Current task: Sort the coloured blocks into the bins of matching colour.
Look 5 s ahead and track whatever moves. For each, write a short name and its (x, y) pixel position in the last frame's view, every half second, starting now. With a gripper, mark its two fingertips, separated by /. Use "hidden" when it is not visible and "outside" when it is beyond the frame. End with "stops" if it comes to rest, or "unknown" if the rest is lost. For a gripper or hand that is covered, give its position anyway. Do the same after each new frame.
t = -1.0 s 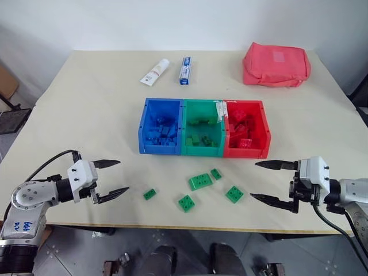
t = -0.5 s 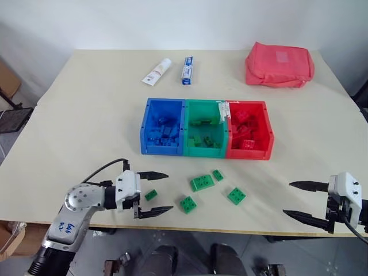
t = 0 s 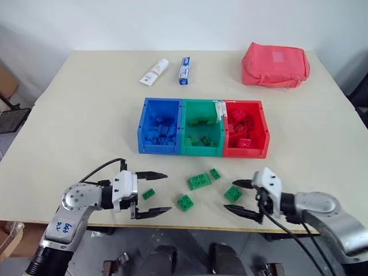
square green block: (233, 194) (228, 185) (213, 163) (197, 140) (185, 122) (187, 123) (185, 122) (189, 122) (186, 122) stops
small green block: (214, 174) (211, 173) (209, 172) (207, 172) (205, 171) (208, 172) (206, 152) (190, 132) (187, 132) stops
large rectangular green block: (199, 182) (195, 181) (194, 181) (192, 180) (190, 180) (191, 179) (185, 182) (188, 182) (186, 182) (187, 174) (189, 160)
square green block: (185, 202) (182, 203) (180, 203) (179, 203) stops
small green block: (148, 194) (145, 195) (143, 196) (141, 196) stops
left gripper: (168, 176)/(172, 208) (166, 172)/(171, 203) (162, 168)/(168, 198) (158, 163)/(164, 193) (154, 159)/(160, 188) (154, 162)/(160, 191) (141, 147)/(157, 171) (128, 144)/(145, 165) (131, 155)/(142, 180) (134, 157)/(145, 182) (136, 156)/(148, 181)
right gripper: (232, 182)/(224, 205) (223, 179)/(219, 190) (234, 172)/(228, 188) (244, 164)/(238, 186) (243, 160)/(237, 186) (207, 164)/(204, 180) (205, 150)/(204, 156) (208, 108)/(195, 128) (235, 149)/(231, 177) (223, 155)/(222, 180) (207, 149)/(204, 167)

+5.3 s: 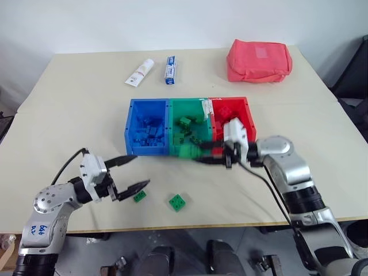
square green block: (185, 122) (185, 121) (186, 120) (186, 118) (191, 118) (195, 118) (192, 118) (189, 118) (189, 118) (190, 118) (193, 118)
large rectangular green block: (190, 152) (193, 129) (192, 132) (191, 135) (196, 135) (200, 135) (198, 136) (195, 138) (195, 138) (196, 137) (198, 138)
square green block: (177, 202) (178, 203) (178, 203) (179, 203) (185, 201) (195, 151) (202, 122) (201, 124) (201, 124) (202, 124) (205, 125)
small green block: (140, 196) (140, 196) (141, 196) hidden hidden (148, 193) (146, 194) (144, 195) (143, 195) (144, 195) (157, 178)
left gripper: (137, 156)/(150, 180) (143, 159)/(153, 183) (159, 175)/(159, 204) (183, 191)/(176, 223) (187, 193)/(182, 210) (193, 147)/(195, 158) (191, 111)/(202, 127) (146, 134)/(158, 156) (124, 164)/(133, 190) (140, 181)/(147, 201) (160, 173)/(164, 181)
right gripper: (197, 145)/(193, 159) (212, 139)/(209, 158) (227, 161)/(228, 188) (236, 179)/(240, 215) (235, 182)/(237, 217) (254, 165)/(245, 194) (265, 145)/(248, 170) (244, 146)/(234, 175) (223, 160)/(222, 193) (219, 170)/(222, 203) (235, 161)/(230, 191)

